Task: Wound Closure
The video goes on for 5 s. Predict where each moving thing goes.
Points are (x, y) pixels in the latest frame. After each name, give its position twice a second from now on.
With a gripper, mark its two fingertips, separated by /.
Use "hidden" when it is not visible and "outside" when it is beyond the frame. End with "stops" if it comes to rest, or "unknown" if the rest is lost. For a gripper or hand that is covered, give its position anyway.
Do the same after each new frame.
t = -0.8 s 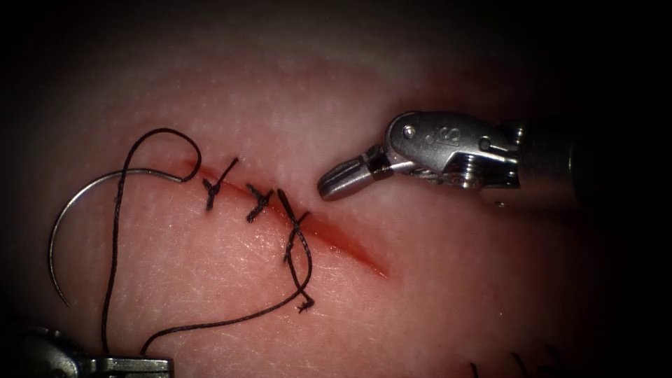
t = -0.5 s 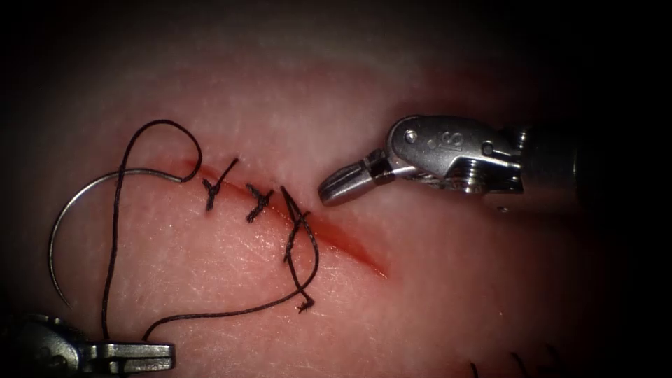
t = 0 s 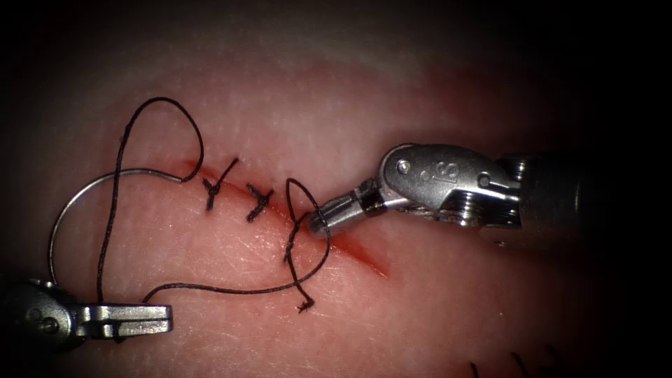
black suture thread: (203, 230) (207, 222) (221, 206) (235, 190) (244, 176) (252, 162) (253, 168) (254, 175) (253, 190) (242, 194) (231, 198)
left gripper: (171, 312)/(171, 327) (177, 296)/(177, 311) (202, 268)/(202, 282) (226, 240)/(226, 254) (245, 203)/(245, 217) (261, 164)/(261, 177) (264, 159)/(262, 171) (264, 162)/(262, 174) (262, 171)/(261, 185) (249, 202)/(248, 216) (236, 233)/(235, 246)
right gripper: (311, 222)/(315, 231) (248, 231)/(252, 243) (239, 197)/(242, 208) (230, 162)/(232, 173) (234, 161)/(238, 172) (243, 169)/(248, 180) (255, 204)/(281, 238) (261, 225)/(307, 278) (265, 280)/(313, 333) (273, 276)/(308, 314) (281, 272)/(303, 295)

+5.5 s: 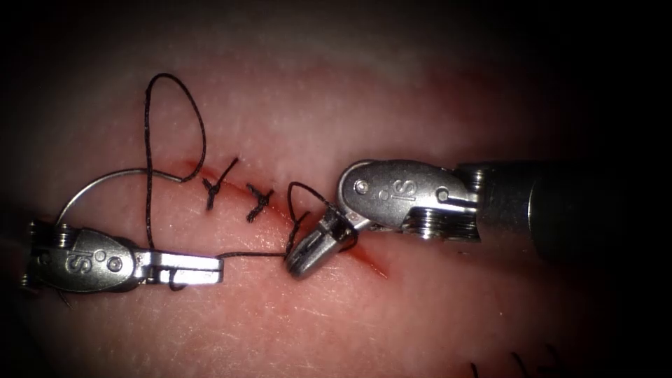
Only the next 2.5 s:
curved suture needle: (92, 210) (92, 210) (92, 210) (84, 231) (79, 248) (77, 253)
black suture thread: (220, 202) (204, 244) (185, 271) (188, 290) (195, 302) (199, 308)
left gripper: (223, 264)/(222, 277) (201, 360)/(198, 374) outside outside outside outside
right gripper: (289, 268)/(298, 276) (307, 235)/(313, 245) (309, 216)/(317, 226) (309, 195)/(317, 205) (303, 187)/(311, 196) (302, 184)/(311, 193)

